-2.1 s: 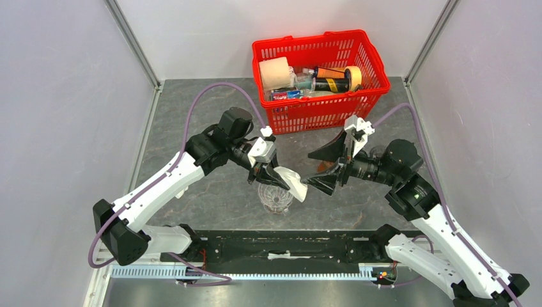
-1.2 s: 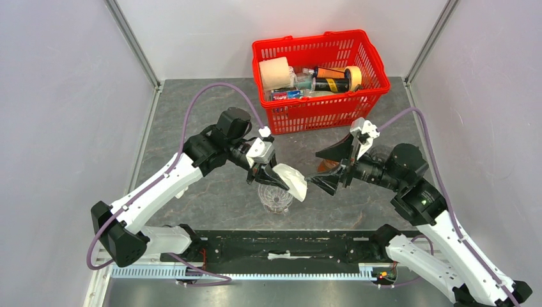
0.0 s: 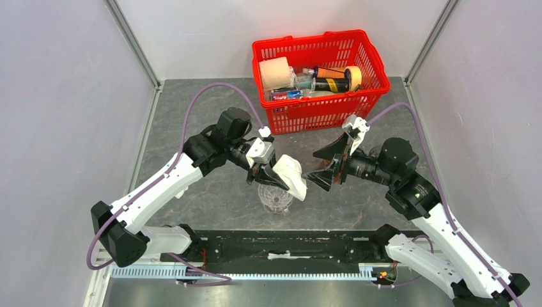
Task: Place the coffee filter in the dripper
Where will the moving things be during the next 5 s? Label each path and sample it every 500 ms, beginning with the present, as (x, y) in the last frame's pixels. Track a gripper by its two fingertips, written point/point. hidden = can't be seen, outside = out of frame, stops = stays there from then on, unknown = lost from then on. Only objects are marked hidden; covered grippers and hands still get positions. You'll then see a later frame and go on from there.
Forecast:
first white paper coffee filter: (290, 176) (290, 176) (291, 175) (292, 173) (299, 164) (318, 146) (319, 134) stops
robot's left gripper: (289, 189)/(289, 189) (289, 189)/(289, 189) (289, 188)/(289, 188) (290, 186)/(290, 186) (296, 166)/(291, 188) (287, 149)/(291, 172) (309, 140)/(315, 152) (318, 144)/(323, 155) (312, 140)/(321, 149) (301, 133)/(313, 138) (302, 128)/(314, 131)
robot's right gripper: (302, 173)/(312, 154) (296, 178)/(301, 159) (293, 174)/(296, 162) (293, 173)/(293, 170) (304, 165)/(304, 165) (326, 147)/(326, 147) (325, 137)/(325, 137) (316, 135)/(316, 135) (314, 136)/(314, 136) (318, 134)/(318, 134) (319, 134)/(319, 134)

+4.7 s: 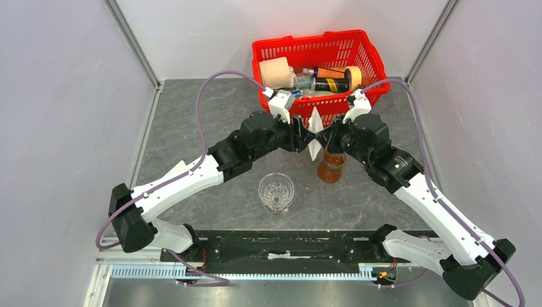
first white paper coffee filter: (315, 133) (318, 134) (318, 135) (317, 138) (315, 141) (305, 152) (282, 173) (276, 194) (280, 189) (276, 190) (276, 191)
robot's left gripper: (303, 131)/(315, 135) (303, 127)/(315, 130) (310, 130)/(315, 131) (302, 133)/(302, 133) (300, 136)/(300, 136) (292, 140)/(292, 140) (265, 167)/(265, 167) (264, 190)/(264, 190) (262, 189)/(269, 192) (250, 171)/(273, 178) (277, 185)/(280, 186)
robot's right gripper: (317, 134)/(317, 134) (320, 135)/(320, 135) (322, 136)/(322, 136) (335, 136)/(335, 136) (326, 139)/(334, 138) (337, 144)/(359, 140) (347, 140)/(374, 145) (341, 146)/(367, 149) (339, 149)/(366, 151) stops

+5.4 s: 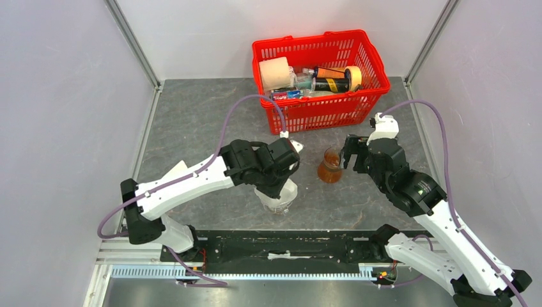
robot's left gripper: (278, 194)/(278, 194) (279, 198)/(279, 198) (279, 200)/(279, 200) (279, 200)/(280, 201) (280, 198)/(282, 199) (277, 193)/(281, 195) (248, 164)/(272, 173) (204, 163)/(227, 156) (204, 169)/(224, 159) stops
robot's right gripper: (341, 151)/(368, 152) (342, 152)/(368, 153) (342, 153)/(369, 153) (342, 153)/(369, 153) (342, 152)/(369, 153) (343, 152)/(370, 153) (344, 154)/(371, 154) (348, 155)/(375, 159) (384, 155)/(406, 170) (390, 161)/(399, 170) (392, 161)/(392, 161)

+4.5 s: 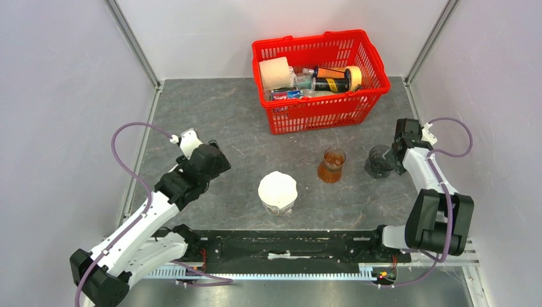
second white paper coffee filter: (176, 180) (176, 180) (176, 180) (176, 180) (176, 180) (176, 180) hidden (176, 180) (177, 177) (190, 164) (209, 151)
dark translucent dripper: (379, 162) (379, 158) (349, 136) (337, 146) stops
robot's left gripper: (204, 168)/(223, 158) (204, 168)/(223, 158) (205, 168)/(224, 158) (205, 168)/(224, 158) (205, 168)/(225, 158) (204, 168)/(224, 157) (189, 170)/(208, 156) (168, 194)/(179, 175) (170, 185)/(179, 172) (183, 170)/(183, 170) (199, 162)/(199, 162)
robot's right gripper: (389, 162)/(397, 170) (392, 160)/(392, 160) (363, 137)/(363, 137) (349, 145)/(349, 145) (348, 146)/(350, 147) (341, 136)/(359, 147) (355, 129)/(376, 140) (355, 127)/(376, 138) (350, 130)/(370, 139) stops

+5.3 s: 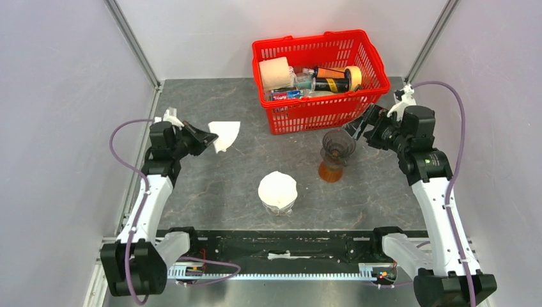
second white paper coffee filter: (224, 135) (261, 130) (267, 129) (270, 128) (270, 128) (271, 128) (274, 128) (276, 128) (286, 126) (296, 128) (296, 133)
robot's left gripper: (217, 135)/(217, 135) (250, 129)/(250, 129) (258, 127)/(258, 127) (259, 127)/(259, 127) (259, 127)/(259, 127) (260, 128)/(260, 128) (262, 128)/(262, 128) (266, 127)/(266, 127) (247, 131)/(260, 125) (281, 138)/(298, 146) (282, 135)/(299, 145)
robot's right gripper: (344, 126)/(363, 133) (314, 136)/(326, 132) (289, 139)/(301, 134) (286, 135)/(299, 131) (288, 134)/(301, 130) (285, 130)/(298, 126) (279, 122)/(291, 121) (277, 121)/(278, 121) (296, 114)/(296, 114) (302, 128)/(302, 128) (301, 128)/(301, 128)

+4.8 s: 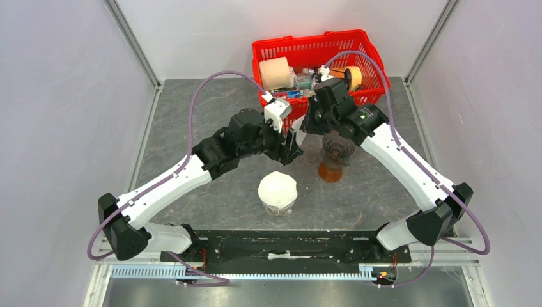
second white paper coffee filter: (297, 131) (293, 134) (289, 137) (288, 136) (286, 132) (287, 131) (287, 135) (309, 131) (330, 134) (338, 140) (338, 140)
robot's left gripper: (286, 139)/(302, 150) (279, 130)/(294, 137) (275, 128)/(289, 133) (282, 129)/(282, 129) (280, 127)/(280, 127) (277, 123)/(277, 123) (272, 127)/(272, 127) (265, 130)/(287, 134) (246, 127)/(269, 131) (232, 133)/(254, 133) (232, 133)/(254, 133)
robot's right gripper: (301, 127)/(301, 127) (298, 130)/(298, 130) (297, 131)/(297, 131) (300, 131)/(301, 131) (290, 127)/(305, 127) (289, 125)/(290, 125) (295, 130)/(295, 130) (308, 131)/(308, 131) (348, 142)/(348, 142) (346, 149)/(348, 149) (346, 141)/(361, 145)

